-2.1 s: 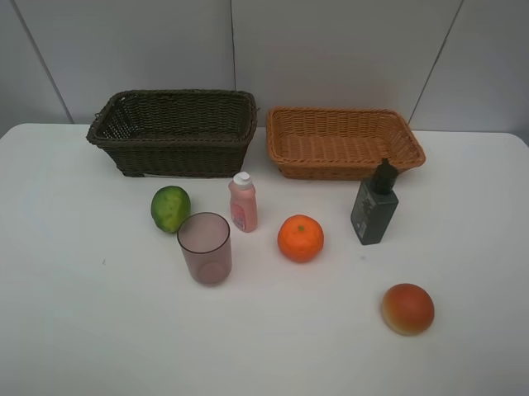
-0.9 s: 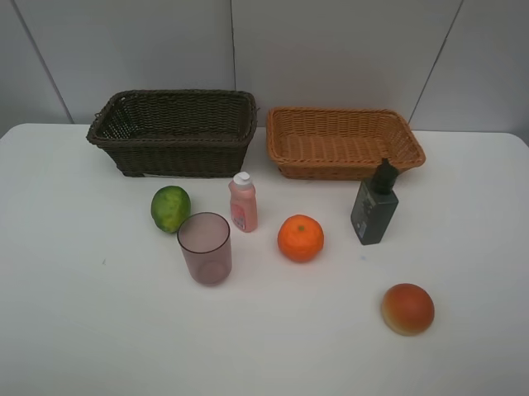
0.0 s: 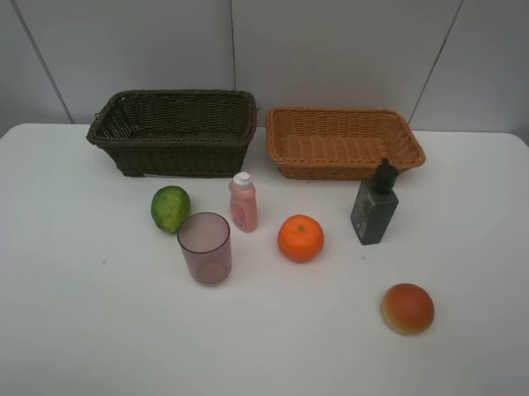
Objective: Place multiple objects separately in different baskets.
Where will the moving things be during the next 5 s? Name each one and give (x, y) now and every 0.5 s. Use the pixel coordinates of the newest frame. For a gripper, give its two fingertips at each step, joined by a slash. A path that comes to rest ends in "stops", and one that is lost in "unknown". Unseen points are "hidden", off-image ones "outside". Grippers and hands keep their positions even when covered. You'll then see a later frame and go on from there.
dark green bottle: (374, 206) (374, 206) (374, 206) (374, 206) (374, 206) (375, 207) (377, 207) (376, 205) (316, 120) (216, 47) (208, 111)
right gripper: outside (435, 144)/(516, 135) (365, 163)/(430, 149) (356, 174)/(414, 161) (353, 190)/(410, 177) (353, 201)/(402, 190) (359, 206)/(396, 196) (363, 206)/(388, 199) (299, 119)/(329, 114) (201, 47)/(230, 47) (193, 125)/(211, 118)

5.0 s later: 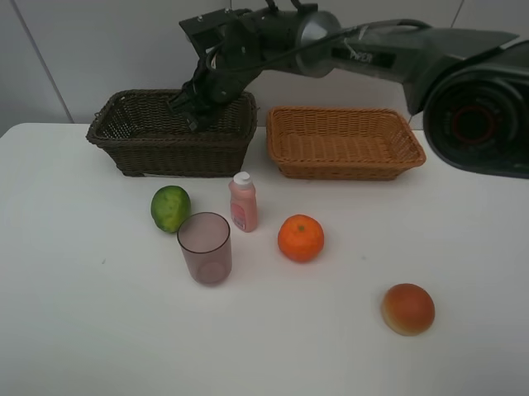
dark green bottle: (208, 111) (217, 124) (218, 130) stops
orange: (300, 238) (300, 238) (300, 238) (300, 238) (300, 238) (300, 238) (300, 238) (300, 237) (300, 237) (300, 233) (305, 201)
right gripper: (193, 125)/(211, 118) (197, 129)/(224, 121) (193, 107)/(245, 95) (223, 110)/(269, 97) (279, 177)/(306, 162) (306, 228)/(324, 210) (308, 254)/(323, 232) (302, 258)/(316, 232) (297, 263)/(309, 233) (296, 259)/(309, 229) (293, 223)/(318, 198)

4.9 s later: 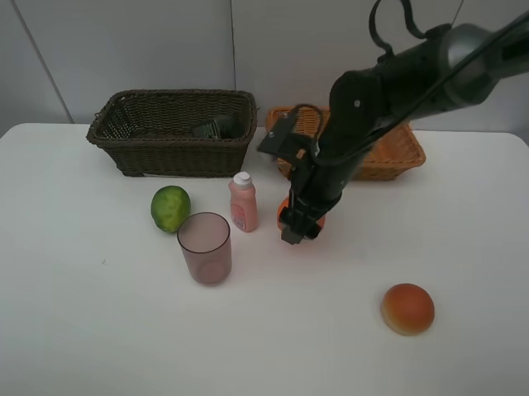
orange: (301, 217) (329, 121) (347, 127) (361, 133) (357, 140) stops
right gripper: (291, 242)/(311, 215) (302, 130)/(353, 114) (324, 133)/(369, 125) (341, 135)/(382, 134) (337, 139)/(380, 140) (348, 145)/(397, 143) (372, 194)/(429, 193) (396, 266)/(461, 270) (392, 289)/(456, 292) (383, 306)/(446, 308) (377, 316)/(439, 318)

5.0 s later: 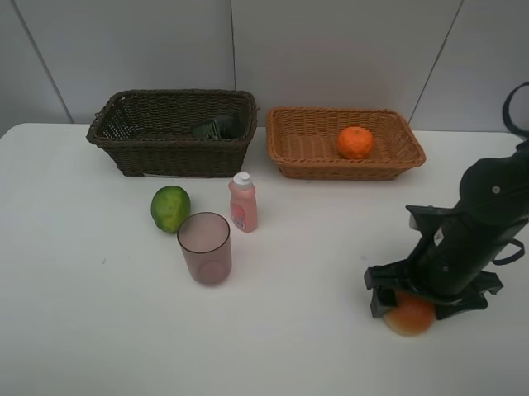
red-yellow peach: (408, 310) (408, 312) (393, 243) (346, 148) (316, 124) (307, 140) (302, 144) stops
right gripper: (376, 316)/(439, 318) (382, 322)/(435, 318) (367, 256)/(417, 247) (325, 157)/(367, 151) (299, 131)/(335, 125) (312, 135)/(356, 129) (342, 123)/(402, 115) outside outside outside outside

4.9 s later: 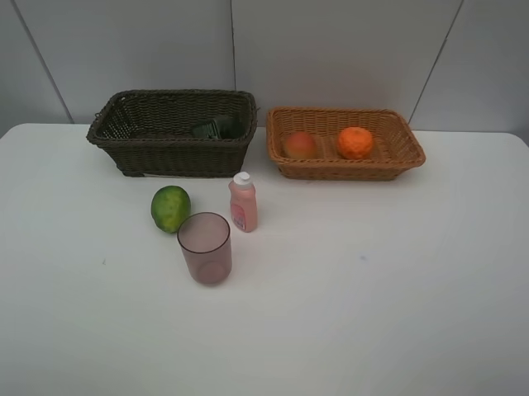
left gripper: outside outside outside outside outside (0, 190)/(33, 186) (62, 176)/(122, 175) (109, 173)/(168, 170) (131, 189)/(185, 187) (145, 199)/(195, 198) (147, 206)/(193, 205)

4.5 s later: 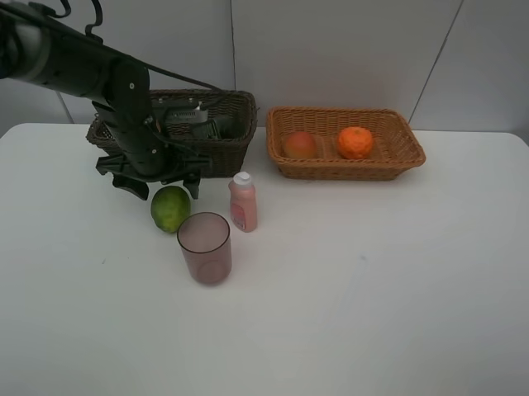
green mango: (170, 209) (170, 209) (169, 209) (195, 185) (247, 136) (299, 93) (330, 97) (331, 117) (332, 129) (333, 141) (333, 149)
left gripper: (145, 199)/(195, 198) (147, 206)/(193, 204) (149, 213)/(190, 211) (177, 189)/(216, 189) (228, 138)/(269, 143) (281, 92)/(321, 100) (319, 101)/(340, 118) (316, 123)/(335, 141) (283, 116)/(313, 135) (249, 109)/(292, 129) (222, 118)/(275, 134)

